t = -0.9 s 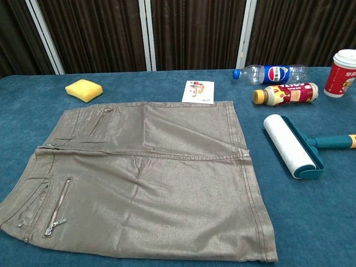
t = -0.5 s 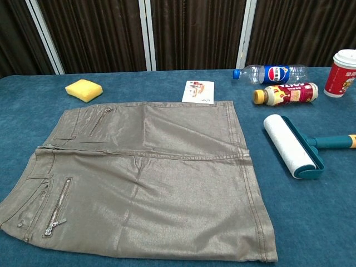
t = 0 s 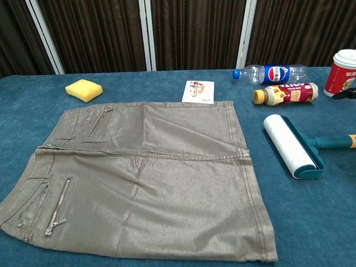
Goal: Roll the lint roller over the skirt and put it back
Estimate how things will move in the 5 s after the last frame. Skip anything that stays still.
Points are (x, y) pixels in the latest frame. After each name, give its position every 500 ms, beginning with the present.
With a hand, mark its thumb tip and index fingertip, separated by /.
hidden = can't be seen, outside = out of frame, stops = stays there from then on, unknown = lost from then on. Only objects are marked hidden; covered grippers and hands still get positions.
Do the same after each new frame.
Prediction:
teal lint roller with white roll: (300, 146) (300, 146) (297, 140) (295, 128) (256, 119) (190, 169) (182, 184) (238, 142) (214, 165) (190, 191) (212, 172)
five-fingered robot hand: (355, 133)/(332, 97) (322, 149)/(295, 117) (320, 138)/(304, 120) (318, 125)/(308, 115) (281, 109)/(267, 100) (215, 142)/(198, 136) (205, 157)/(188, 152) (258, 122)/(244, 117) (236, 140)/(219, 135) (214, 161)/(197, 155) (234, 145)/(219, 139)

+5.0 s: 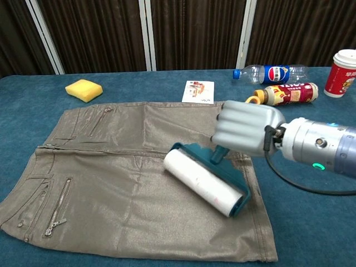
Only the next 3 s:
teal lint roller with white roll: (212, 172) (247, 150) (203, 196) (207, 187) (238, 163) (288, 139) (302, 139)
five-fingered robot hand: (234, 145)/(219, 139) (268, 127)/(252, 122) (225, 165)/(209, 160) (228, 159)/(213, 153) (259, 140)/(244, 135) (314, 123)/(297, 116) (340, 100)/(317, 94)

